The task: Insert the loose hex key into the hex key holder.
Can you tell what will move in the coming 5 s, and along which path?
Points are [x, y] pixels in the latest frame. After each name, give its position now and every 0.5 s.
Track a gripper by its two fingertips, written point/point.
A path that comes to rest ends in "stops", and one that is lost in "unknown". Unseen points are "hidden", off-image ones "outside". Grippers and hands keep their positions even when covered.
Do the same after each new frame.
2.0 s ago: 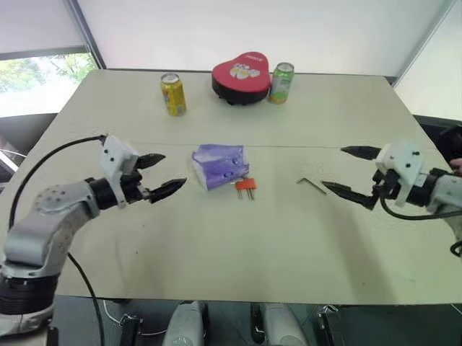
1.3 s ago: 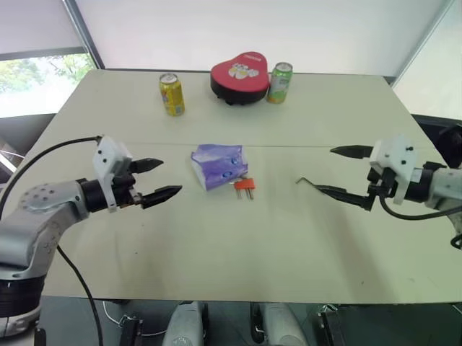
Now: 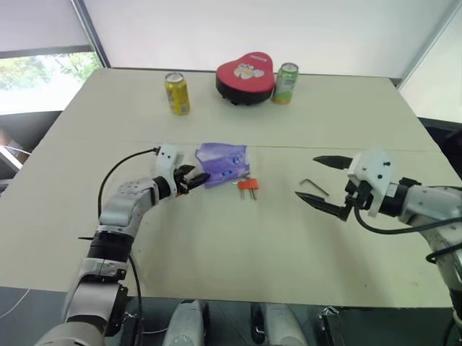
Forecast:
purple tissue pack: [223, 164] [176, 158] [71, 146] [60, 159] [48, 164] stops
orange hex key holder: [245, 185] [245, 185] [245, 185] [245, 185] [245, 185] [245, 185] [245, 185] [243, 180] [235, 168] [226, 159] [224, 146]
left gripper: [196, 167]/[211, 174] [158, 162]/[162, 164] [61, 155]/[66, 156] [64, 160]/[71, 158] [133, 138]/[161, 143] [155, 162]/[179, 173] [158, 169]/[181, 181] [164, 164]/[187, 177] [184, 149]/[203, 163] [203, 132]/[220, 147] [218, 136]/[232, 154]
right gripper: [313, 159]/[295, 192] [304, 162]/[287, 195] [294, 164]/[279, 197] [291, 161]/[277, 195] [282, 163]/[271, 194] [264, 166]/[259, 194] [252, 167]/[251, 193] [248, 167]/[247, 187] [242, 157]/[242, 174] [234, 149]/[234, 164] [233, 136]/[233, 151]

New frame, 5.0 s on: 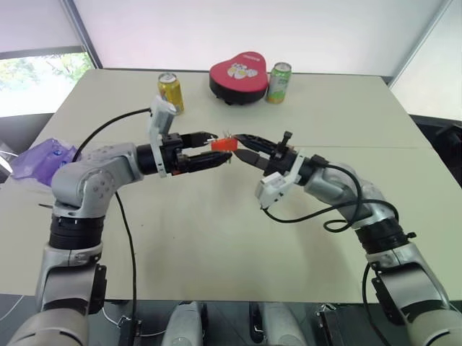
orange hex key holder: [224, 146] [225, 146] [227, 148] [222, 146] [219, 145] [219, 144] [218, 143] [224, 138] [229, 133] [231, 133] [233, 133]
L-shaped metal hex key: hidden hidden hidden [312, 185] [312, 185] [312, 185] [306, 182] [268, 76] [252, 92] [242, 99] [240, 100]
left gripper: [218, 136]/[232, 154] [220, 138]/[232, 149] [223, 142]/[232, 149] [216, 141]/[227, 148] [214, 141]/[224, 149] [214, 141]/[224, 148] [212, 140]/[223, 146] [219, 134]/[230, 141] [222, 129]/[234, 136] stops
right gripper: [233, 136]/[233, 151] [234, 136]/[234, 151] [235, 137]/[235, 151] [264, 125]/[253, 160] [302, 181]/[297, 185] [301, 182]/[297, 187] [301, 175]/[299, 177] [273, 59]/[269, 61] [257, 77]/[253, 78] [247, 84]/[243, 85] [244, 84]/[240, 86]

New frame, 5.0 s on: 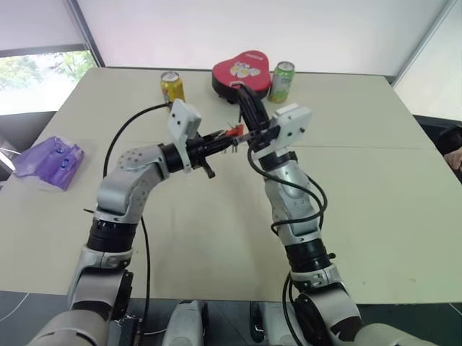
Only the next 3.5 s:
orange hex key holder: [233, 133] [233, 133] [232, 134] [232, 133] [230, 125] [236, 148] [242, 174] [246, 194]
L-shaped metal hex key: [240, 100] [238, 103] [240, 105] [241, 109] [237, 123] [243, 147] [250, 175] [255, 195]
left gripper: [225, 130]/[237, 138] [225, 130]/[237, 137] [225, 130]/[237, 137] [225, 129]/[237, 136] [223, 122]/[234, 129] [230, 144]/[240, 149] [238, 169]/[246, 173] [222, 187]/[240, 194]
right gripper: [244, 84]/[240, 86] [242, 87]/[238, 89] [244, 89]/[240, 90] [247, 93]/[240, 96] [258, 105]/[220, 122] [283, 121]/[248, 137] [311, 136]/[275, 152] [328, 146]/[292, 163]

